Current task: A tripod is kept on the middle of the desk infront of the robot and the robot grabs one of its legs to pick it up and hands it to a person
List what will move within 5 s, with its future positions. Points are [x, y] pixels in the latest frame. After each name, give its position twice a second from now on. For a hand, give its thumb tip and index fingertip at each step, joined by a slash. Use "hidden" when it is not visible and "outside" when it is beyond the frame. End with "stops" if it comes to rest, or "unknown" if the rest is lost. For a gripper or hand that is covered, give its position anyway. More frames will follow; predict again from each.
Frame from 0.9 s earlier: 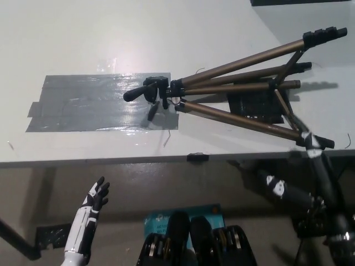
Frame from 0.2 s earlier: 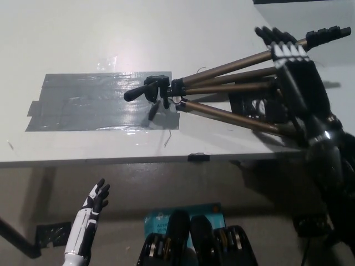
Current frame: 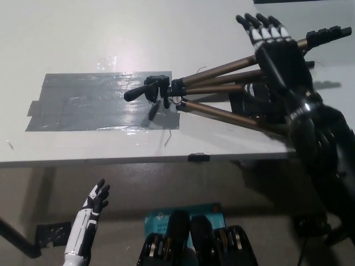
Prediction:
bronze and black tripod: [242, 88] [243, 80] [243, 78] [243, 75] [243, 75] [242, 73] [219, 53] [225, 64] [229, 72] [225, 60] [199, 36]
left robot hand: [107, 202]/[103, 180] [106, 201]/[103, 178] [105, 196]/[103, 173] [107, 193]/[105, 171] [110, 194]/[107, 171] [117, 194]/[112, 168] [119, 196]/[113, 168] [122, 198]/[114, 168] [120, 193]/[115, 166] [116, 188]/[115, 165] [115, 189]/[115, 166]
right robot hand: [245, 89]/[238, 17] [244, 72]/[237, 12] [248, 72]/[237, 16] [245, 61]/[233, 10] [249, 58]/[243, 33] [250, 56]/[244, 34] [232, 36]/[224, 11] [241, 48]/[229, 12] [243, 58]/[222, 5] [246, 52]/[231, 1] [227, 55]/[217, 0]
human hand: outside outside outside outside outside outside outside outside [211, 34]/[210, 59] [214, 32]/[212, 48] [193, 10]/[194, 18]

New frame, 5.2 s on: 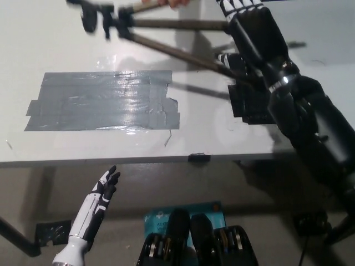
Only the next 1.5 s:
bronze and black tripod: [186, 25] [194, 8] hidden hidden
left robot hand: [115, 190]/[115, 166] [116, 191]/[115, 168] [114, 197]/[113, 174] [111, 205]/[110, 182]
right robot hand: [217, 57]/[208, 0] [227, 97]/[224, 24] [241, 170]/[257, 102] [248, 218]/[278, 164]

